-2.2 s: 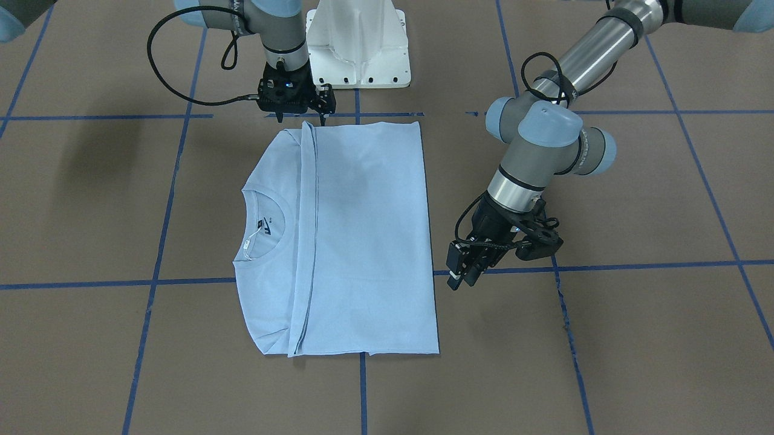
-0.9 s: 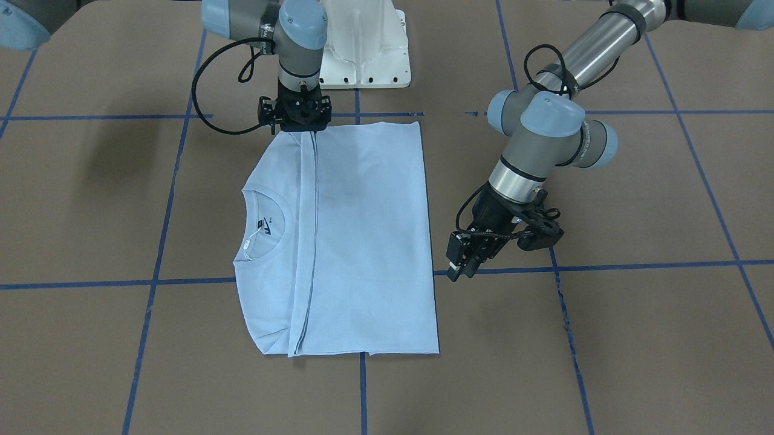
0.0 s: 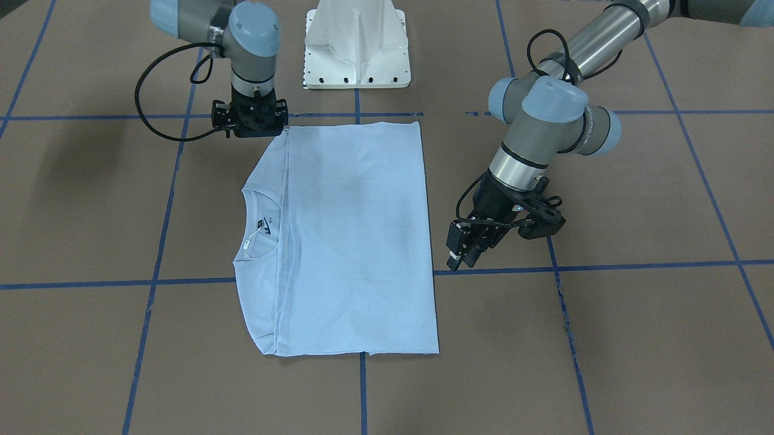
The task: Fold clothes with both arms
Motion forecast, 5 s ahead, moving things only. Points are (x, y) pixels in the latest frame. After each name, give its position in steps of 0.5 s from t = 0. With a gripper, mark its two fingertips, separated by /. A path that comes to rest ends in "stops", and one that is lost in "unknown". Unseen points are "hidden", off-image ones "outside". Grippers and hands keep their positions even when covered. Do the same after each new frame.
robot's left gripper: (466, 266)/(451, 270) (465, 257)/(450, 260) (467, 240)/(451, 242) (467, 238)/(451, 240) (467, 236)/(451, 238) (467, 236)/(451, 238) (466, 236)/(451, 238) (466, 235)/(450, 237) (464, 232)/(448, 235) (439, 175)/(426, 178) (428, 138)/(416, 142)
robot's right gripper: (270, 134)/(230, 136) (283, 141)/(241, 143) (308, 151)/(269, 142) (312, 155)/(282, 138) (307, 155)/(285, 135) (304, 149)/(283, 130) (300, 148)/(280, 130) (294, 144)/(286, 136) (293, 137)/(292, 136) stops

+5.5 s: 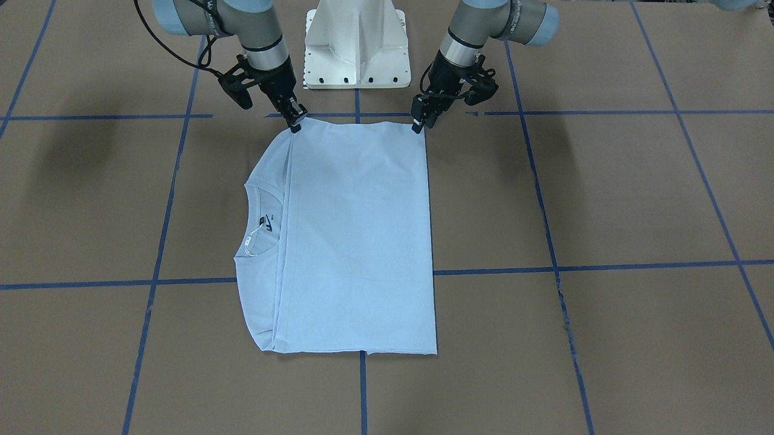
light blue T-shirt: (343, 239) (343, 239) (343, 239) (346, 228) (349, 213) (353, 197) (355, 208) (357, 224) (359, 240) (364, 246) (368, 252)
robot's left gripper: (426, 129)/(415, 134) (425, 126)/(413, 131) (420, 125)/(414, 128) (414, 119)/(414, 119) (402, 69)/(402, 69) (403, 62)/(403, 62) (419, 106)/(419, 106) (431, 147)/(431, 147) (436, 195)/(436, 195) (484, 285)/(483, 286) (520, 298)/(493, 308)
robot's right gripper: (296, 132)/(295, 131) (296, 132)/(295, 131) (296, 132)/(295, 131) (295, 131)/(294, 130) (292, 116)/(291, 115) (288, 111)/(287, 110) (293, 155)/(292, 154) (302, 196)/(301, 195) (311, 234)/(310, 233) (318, 312)/(310, 304) (277, 356)/(241, 332)

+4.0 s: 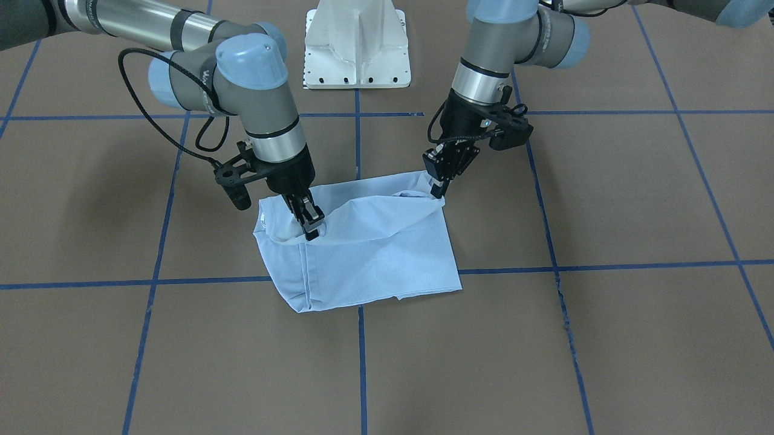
light blue T-shirt: (359, 240) (364, 246) (369, 252) stops
robot's left gripper: (437, 198)/(437, 198) (487, 289)/(486, 289) (521, 297)/(493, 308) (594, 276)/(555, 277) (767, 234)/(719, 225) outside outside outside/(766, 91) outside/(773, 94) outside outside
robot's right gripper: (312, 237)/(311, 236) (317, 316)/(308, 307) (273, 357)/(237, 332) (112, 353)/(72, 334) outside outside outside outside outside outside outside

